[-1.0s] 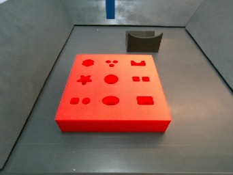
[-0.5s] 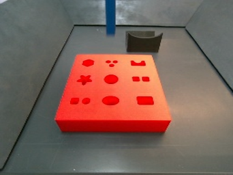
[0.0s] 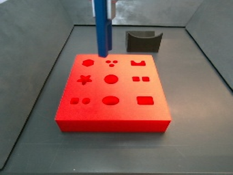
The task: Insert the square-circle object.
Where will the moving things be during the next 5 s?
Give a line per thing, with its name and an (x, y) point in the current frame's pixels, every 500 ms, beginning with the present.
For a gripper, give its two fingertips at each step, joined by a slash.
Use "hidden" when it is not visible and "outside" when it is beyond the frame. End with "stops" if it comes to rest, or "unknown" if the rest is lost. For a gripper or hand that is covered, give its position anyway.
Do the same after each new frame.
blue square-circle peg: (104, 28) (98, 32) (92, 36) (86, 43) (84, 65) (81, 76) (79, 80) (77, 82) (77, 85) (78, 90) (78, 95)
gripper: (114, 18)/(93, 16) (106, 21)/(90, 16) (96, 28)/(87, 20) (89, 46)/(87, 36) (81, 74)/(85, 61) (79, 82)/(83, 69) (71, 86)/(77, 73) (70, 88)/(75, 75) (74, 89)/(79, 76) (76, 94)/(80, 81) (76, 99)/(80, 86)

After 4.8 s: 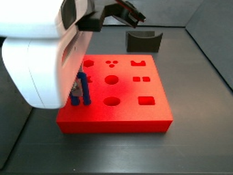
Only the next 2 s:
blue square-circle peg: (78, 94) (77, 98) (77, 101) (79, 103) (88, 97)
red shape-hole board: (114, 92) (113, 92) (112, 93) (113, 93) (120, 89)
gripper: (76, 97)/(81, 84) (76, 101)/(80, 88) (74, 107)/(78, 94) (77, 107)/(82, 94) (84, 101)/(88, 89)

